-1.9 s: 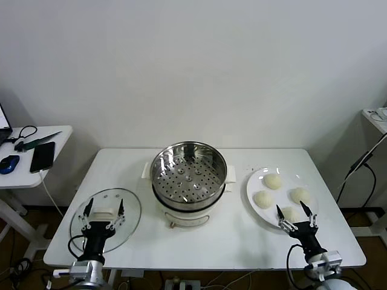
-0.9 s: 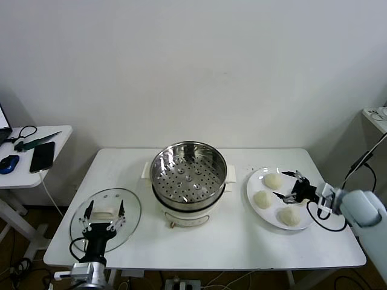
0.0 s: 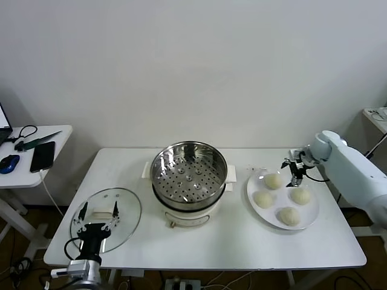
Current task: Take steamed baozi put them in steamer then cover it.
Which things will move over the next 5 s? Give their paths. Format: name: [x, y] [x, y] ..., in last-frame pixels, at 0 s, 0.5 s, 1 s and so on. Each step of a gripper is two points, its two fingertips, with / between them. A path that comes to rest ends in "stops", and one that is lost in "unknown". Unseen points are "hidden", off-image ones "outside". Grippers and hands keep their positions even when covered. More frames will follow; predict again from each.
white baozi: [273, 181] [272, 181] [272, 181] [270, 175] [265, 157] [237, 159] [210, 161] [189, 162] stops
robot's left gripper: [87, 203]/[115, 201] [86, 204]/[115, 203] [86, 205]/[115, 204] [86, 206]/[115, 205] [87, 207]/[115, 206] [87, 209]/[116, 209] [86, 211]/[115, 211] stops
robot's right gripper: [281, 171]/[285, 189] [273, 172]/[278, 190] [273, 175]/[278, 191] [273, 170]/[278, 185] [252, 139]/[262, 153] [205, 129]/[222, 138] [183, 151]/[201, 153] [181, 163]/[199, 164] [180, 162]/[201, 163] [194, 145]/[216, 151] [236, 144]/[249, 163]

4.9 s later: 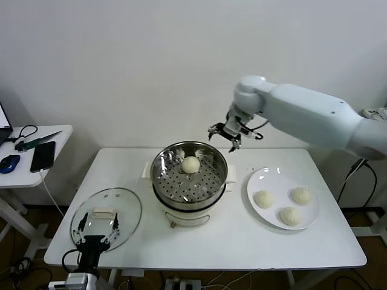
white baozi: [263, 199] [263, 199] [263, 199] [263, 199] [263, 198] [265, 189] [250, 154] [224, 155] [196, 167] [174, 178] [174, 179]
robot's left gripper: [87, 213]/[116, 213] [87, 214]/[116, 214] [86, 215]/[115, 215] [87, 217]/[116, 217] [87, 217]/[116, 217] [86, 216]/[115, 216] [91, 216]/[120, 216] [95, 216]/[124, 218] stops
robot's right gripper: [223, 141]/[239, 157] [260, 167]/[266, 188] [266, 187]/[269, 207] [265, 190]/[267, 209] [265, 192]/[267, 208] [266, 181]/[267, 197] [248, 140]/[249, 156] [206, 138]/[207, 155] [180, 159]/[182, 176] [175, 173]/[177, 190] [179, 167]/[182, 188]

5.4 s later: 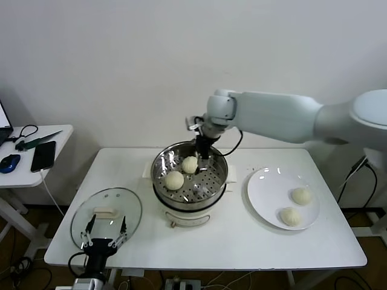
white baozi: [290, 216] [290, 216] [290, 216] [289, 214] [286, 204] [283, 193] [267, 170] [226, 157] [200, 175] [194, 189] [193, 191]
robot's left gripper: [95, 215]/[124, 216] [96, 214]/[124, 215] [95, 216]/[124, 218] [96, 219]/[125, 221] [97, 220]/[125, 221] [96, 220]/[125, 222] [97, 222]/[125, 224] [98, 222]/[126, 224] [95, 224]/[123, 225] stops
robot's right gripper: [200, 153]/[205, 173] [254, 166]/[260, 187] [284, 196]/[292, 217] [289, 204]/[297, 225] [288, 207]/[295, 226] [285, 199]/[293, 216] [257, 156]/[272, 168] [207, 151]/[227, 155] [186, 180]/[207, 180] [183, 192]/[205, 191] [182, 184]/[206, 184]

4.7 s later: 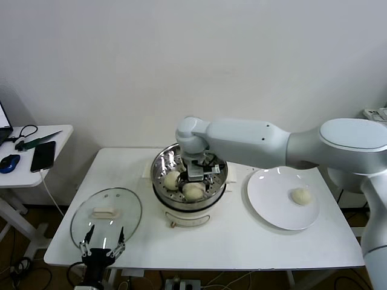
white baozi: [301, 196] [301, 196] [301, 196] [301, 196] [301, 196] [301, 196] [300, 193] [290, 176] [274, 160] [235, 153] [209, 156]
robot's left gripper: [94, 225]/[122, 227] [94, 225]/[122, 226] [93, 221]/[121, 222] [91, 221]/[120, 221] [89, 224]/[118, 225] [91, 224]/[120, 225] [91, 226]/[120, 226] [91, 226]/[120, 227] [97, 224]/[126, 225] stops
robot's right gripper: [183, 192]/[206, 191] [186, 172]/[210, 175] [228, 142]/[243, 160] [279, 162]/[287, 182] [304, 182]/[310, 202] [304, 186]/[309, 205] [302, 188]/[306, 207] [300, 184]/[304, 200] [273, 145]/[276, 161] [228, 136]/[231, 153] [209, 151]/[213, 167]

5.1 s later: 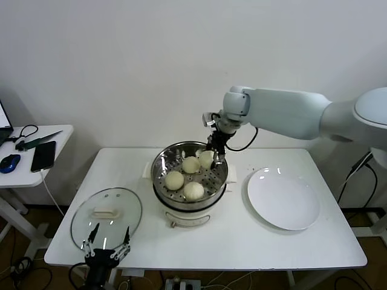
white baozi: [207, 159] [208, 172] stops
robot's left gripper: [99, 224]/[128, 226] [99, 223]/[127, 226] [99, 220]/[127, 224] [98, 220]/[126, 223] [96, 212]/[125, 215] [92, 203]/[122, 208] [91, 197]/[119, 206] [95, 198]/[111, 213] [103, 202]/[107, 219] [103, 196]/[105, 212] [101, 190]/[104, 204]
robot's right gripper: [209, 154]/[213, 171] [209, 165]/[214, 181] [209, 161]/[213, 180] [207, 143]/[210, 163] [210, 123]/[204, 144] [237, 125]/[222, 142] [262, 150]/[243, 161] [276, 186]/[256, 195] [280, 200]/[259, 208] [281, 203]/[260, 211] [280, 204]/[259, 212]

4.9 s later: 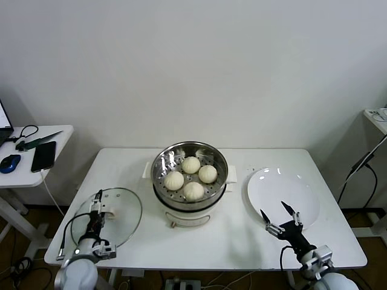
glass lid with white handle: [106, 220] [106, 215] [100, 211] [86, 200] [99, 182] [136, 168] [174, 169] [188, 171] stops
robot's left gripper: [101, 190]/[104, 205] [104, 192]/[106, 199] [100, 191]/[101, 192] [80, 181]/[81, 182] [89, 156]/[90, 157] [131, 144]/[132, 146] [172, 143]/[173, 145] [187, 146]/[187, 148] [188, 149]/[189, 151] stops
robot's right gripper: [281, 204]/[260, 212] [278, 204]/[257, 212] [279, 204]/[258, 212] [280, 200]/[259, 209] [281, 194]/[261, 204] [284, 191]/[264, 200] [288, 191]/[268, 200] stops

